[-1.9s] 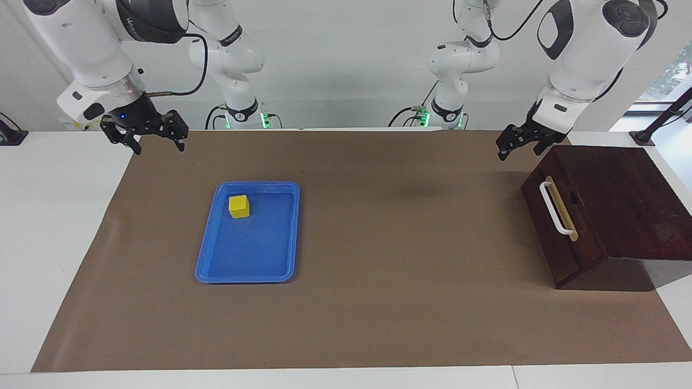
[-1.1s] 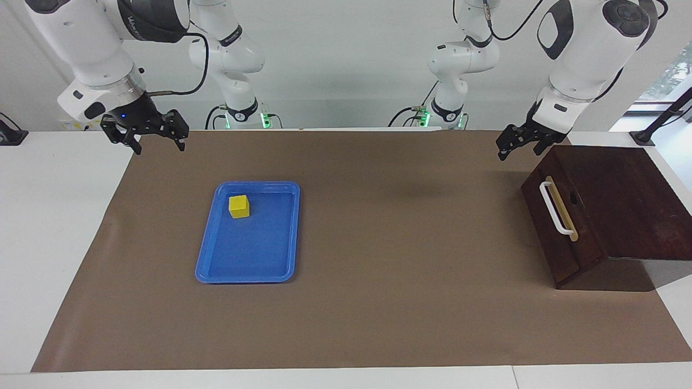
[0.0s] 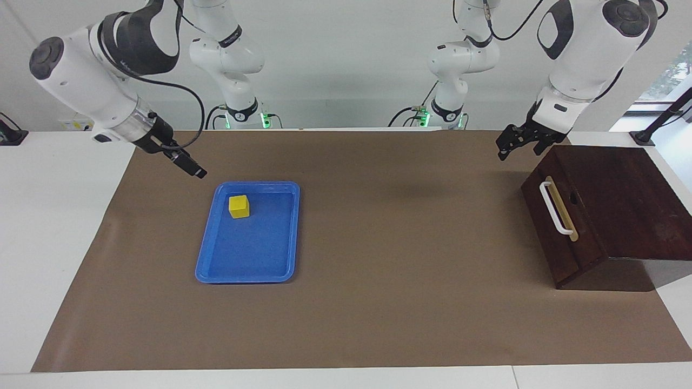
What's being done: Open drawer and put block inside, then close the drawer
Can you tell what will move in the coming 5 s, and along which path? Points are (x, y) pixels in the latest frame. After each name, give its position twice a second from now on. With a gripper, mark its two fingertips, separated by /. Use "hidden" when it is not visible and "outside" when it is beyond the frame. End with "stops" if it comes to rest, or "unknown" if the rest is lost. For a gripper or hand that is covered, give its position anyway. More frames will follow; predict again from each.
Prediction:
robot's right gripper: (185, 156)/(203, 174) (208, 185)/(209, 209) (223, 202)/(222, 228) (230, 202)/(231, 227) (228, 199)/(232, 223) (231, 198)/(235, 222) (231, 198)/(235, 221) (231, 198)/(235, 221) (234, 201)/(237, 218) (236, 204)/(238, 218) (231, 205)/(232, 220)

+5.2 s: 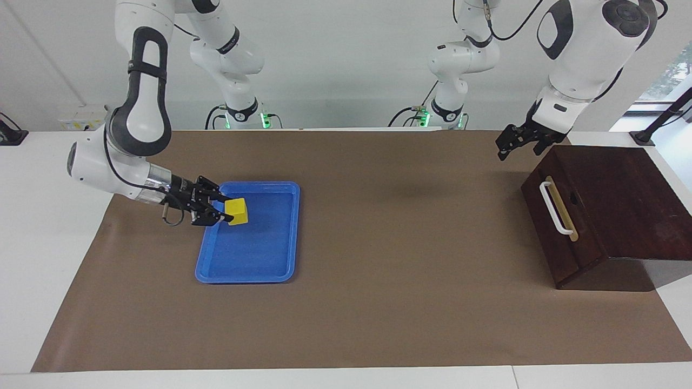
yellow block: (236, 211) (256, 197) (281, 188) (286, 187) (287, 186) (288, 186) (288, 186) (288, 186) (288, 186) (292, 185) (337, 183)
wooden drawer with white handle: (590, 209) (590, 209) (590, 209) (590, 209) (590, 209) (585, 209) (564, 208) (549, 207) stops
robot's left gripper: (502, 158)/(535, 153) (501, 163)/(537, 158) (512, 201)/(549, 194) (530, 221)/(568, 215) (525, 223)/(561, 218) (519, 223)/(554, 217) (485, 219)/(519, 216) (472, 217)/(505, 215) (468, 211)/(503, 208) (453, 186)/(486, 178) (421, 188)/(430, 163)
robot's right gripper: (234, 202)/(234, 217) (250, 188)/(249, 205) (280, 177)/(281, 194) (280, 177)/(281, 194) (282, 177)/(283, 194) (283, 177)/(283, 194) (283, 177)/(283, 194) (283, 177)/(283, 194) (283, 177)/(283, 194) (289, 175)/(290, 192) (341, 172)/(343, 189)

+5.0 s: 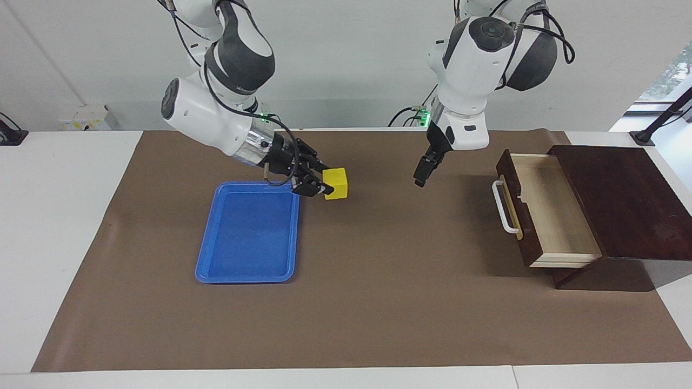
yellow block: (335, 184) (360, 180) (371, 179) (383, 177) (383, 178) (382, 178) (381, 180) (381, 180) (385, 182) (415, 192) (505, 193)
robot's left gripper: (420, 187)/(432, 163) (426, 192)/(416, 164) (411, 195)/(402, 167) (410, 195)/(400, 167) (404, 199)/(397, 171) (395, 197)/(389, 170) (392, 194)/(388, 177) (391, 194)/(388, 178) (393, 197)/(389, 181) (430, 209)/(426, 192) (511, 209)/(508, 192)
robot's right gripper: (337, 173)/(340, 189) (355, 170)/(356, 187) (375, 164)/(377, 181) (379, 167)/(380, 184) (378, 168)/(379, 185) (378, 168)/(379, 185) (377, 171)/(378, 187) (377, 171)/(378, 187) (377, 161)/(377, 190) (370, 163)/(370, 193) (269, 177)/(265, 208)

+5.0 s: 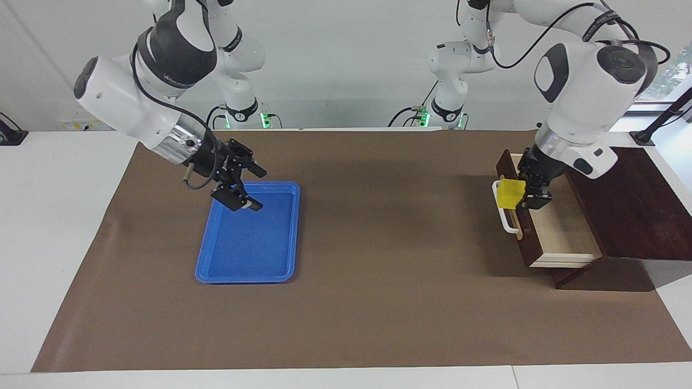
yellow block: (510, 193) (559, 196) (547, 204) (540, 206) (538, 206) (538, 206) (539, 206) (540, 206) (545, 207) (564, 207) hidden
wooden drawer with white handle: (547, 207) (547, 207) (547, 207) (547, 207) (547, 207) (547, 207) (547, 207) (548, 207) (552, 208) (569, 208) (585, 209)
robot's left gripper: (517, 209)/(513, 191) (570, 210)/(565, 193) (557, 216)/(552, 200) (547, 218)/(541, 202) (548, 219)/(539, 198) (560, 210)/(546, 183) (510, 203)/(502, 176) (510, 211)/(503, 184) (521, 211)/(513, 184) (546, 210)/(536, 184) (569, 206)/(558, 180)
robot's right gripper: (264, 177)/(260, 207) (190, 173)/(210, 188) (143, 145)/(180, 147) (148, 131)/(186, 131) (144, 147)/(182, 147) (141, 143)/(179, 144) (140, 144)/(178, 145) (140, 145)/(178, 146) (139, 144)/(178, 145) (143, 140)/(181, 140) (143, 140)/(181, 140)

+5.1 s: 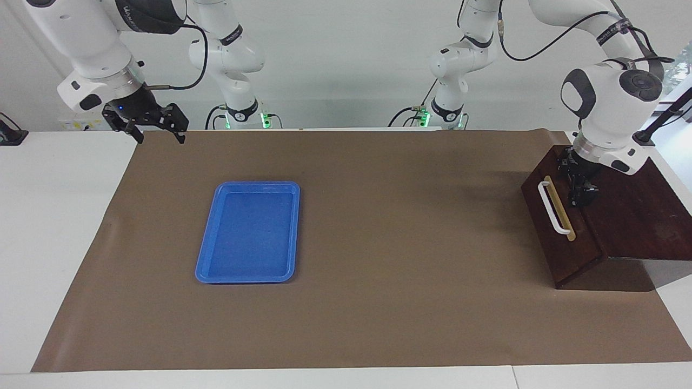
robot's left gripper: (571, 206)/(559, 179) (573, 205)/(562, 179) (573, 204)/(563, 177) (545, 188)/(546, 162) (518, 168)/(541, 152) (499, 164)/(527, 153) (507, 159)/(541, 156) (515, 159)/(549, 159) (510, 163)/(544, 161) (509, 164)/(543, 163) (514, 166)/(548, 164)

